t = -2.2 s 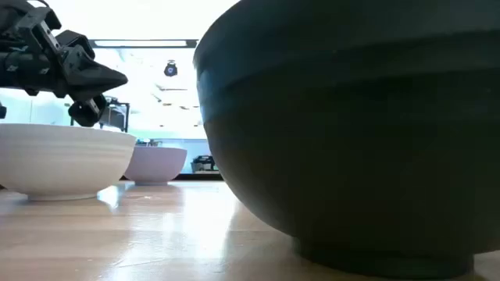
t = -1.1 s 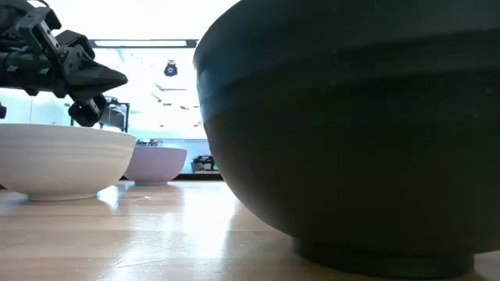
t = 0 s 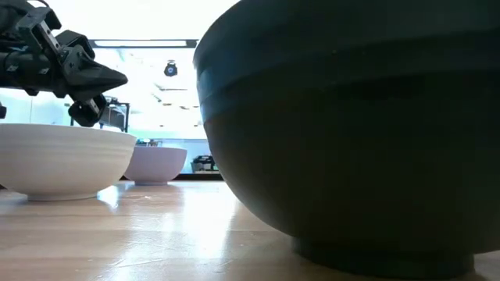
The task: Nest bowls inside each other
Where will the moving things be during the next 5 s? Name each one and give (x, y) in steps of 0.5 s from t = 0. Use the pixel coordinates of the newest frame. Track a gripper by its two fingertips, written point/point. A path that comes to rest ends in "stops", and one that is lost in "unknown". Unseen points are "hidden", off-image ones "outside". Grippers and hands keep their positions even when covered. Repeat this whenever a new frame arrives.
robot's left gripper: (126, 92)/(126, 92) (126, 92)/(126, 92) (126, 92)/(126, 92) (136, 51)/(136, 51) outside outside outside outside (207, 13)/(207, 13) (200, 3)/(200, 3) (186, 4)/(186, 4)
robot's right gripper: (378, 98)/(378, 98) (378, 98)/(378, 98) (379, 63)/(379, 63) (395, 23)/(395, 23) outside outside (342, 20)/(342, 20) (273, 12)/(273, 12) (293, 105)/(293, 105) (289, 122)/(284, 124) (292, 165)/(287, 164)

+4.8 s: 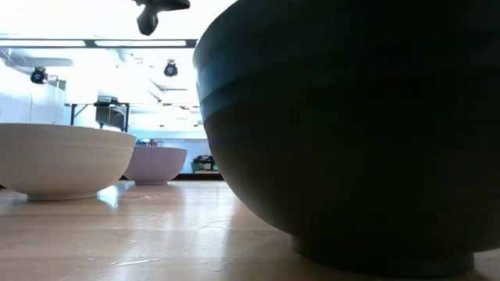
robot's right gripper: (288, 145)/(283, 146) (288, 161)/(287, 161) (286, 107)/(286, 107) (316, 11)/(316, 11) (299, 94)/(299, 94) (302, 119)/(302, 119) (312, 142)/(312, 142) (299, 147)/(299, 147) (300, 148)/(295, 147) (291, 109)/(288, 109) (300, 127)/(300, 127)

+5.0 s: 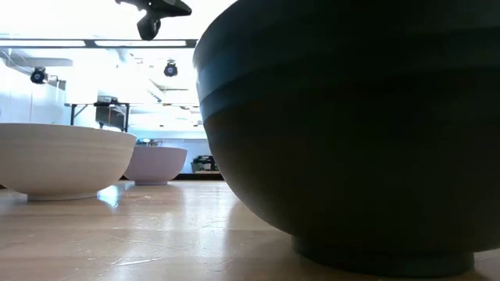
robot's left gripper: (191, 11)/(191, 11) (191, 11)/(191, 11) (194, 26)/(194, 26) (207, 27)/(207, 27) (209, 21)/(209, 21) (208, 32)/(208, 32) (202, 40)/(202, 40) (194, 42)/(194, 42) (186, 28)/(186, 28) (184, 23)/(184, 23) (184, 24)/(184, 24)
robot's right gripper: (300, 127)/(300, 127) (309, 100)/(309, 100) (360, 114)/(361, 114) (370, 145)/(378, 147) (375, 159)/(375, 159) (323, 41)/(323, 41) outside (304, 84)/(304, 84) (300, 116)/(300, 116) (313, 127)/(313, 127) (315, 127)/(315, 127)

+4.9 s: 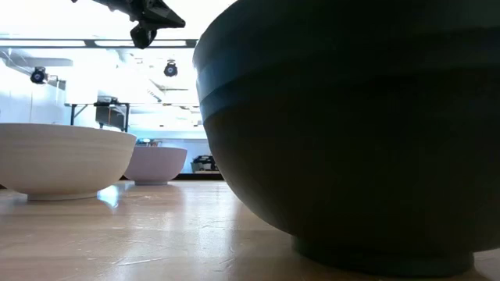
pale pink bowl: (152, 165) (152, 165) (152, 165) (152, 165) (152, 165) (152, 165) (152, 165) (152, 165) (152, 165) (150, 165) (165, 130)
robot's left gripper: (184, 24)/(184, 24) (180, 30)/(180, 30) (173, 28)/(173, 28) (171, 27)/(171, 27) (171, 27)/(171, 27) (171, 28)/(171, 28) (170, 27)/(170, 27) (184, 61)/(185, 58) (159, 124)/(169, 117) (152, 162)/(157, 161) (165, 129)/(165, 129)
robot's right gripper: (315, 127)/(315, 127) (311, 128)/(308, 128) (297, 95)/(287, 96) (296, 102)/(296, 102) (300, 104)/(300, 104) (303, 109)/(303, 109) (353, 67)/(353, 67) (341, 6)/(341, 17) (338, 1)/(337, 18) (330, 2)/(330, 18) outside/(331, 3)

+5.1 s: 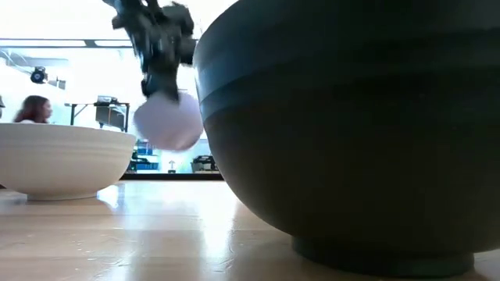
pale pink bowl: (170, 121) (215, 19) (270, 33) hidden hidden hidden hidden hidden hidden hidden hidden
robot's left gripper: (177, 102)/(177, 102) (189, 4)/(189, 4) (241, 39)/(241, 39) (240, 86)/(240, 86) (247, 110)/(247, 110) (260, 80)/(248, 78) (249, 67)/(248, 67) (244, 75)/(244, 75) (237, 81)/(237, 81) (184, 56)/(184, 56) (123, 102)/(118, 97)

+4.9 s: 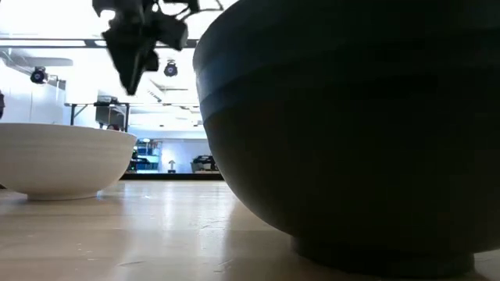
robot's left gripper: (130, 93)/(127, 89) (113, 144)/(98, 140) (107, 151)/(106, 151) (188, 66)/(188, 66) (272, 42)/(272, 41) (263, 66)/(263, 66) (243, 82)/(243, 82) (236, 104)/(236, 104) (241, 106)/(243, 104) (250, 97)/(257, 89) (271, 96)/(271, 95)

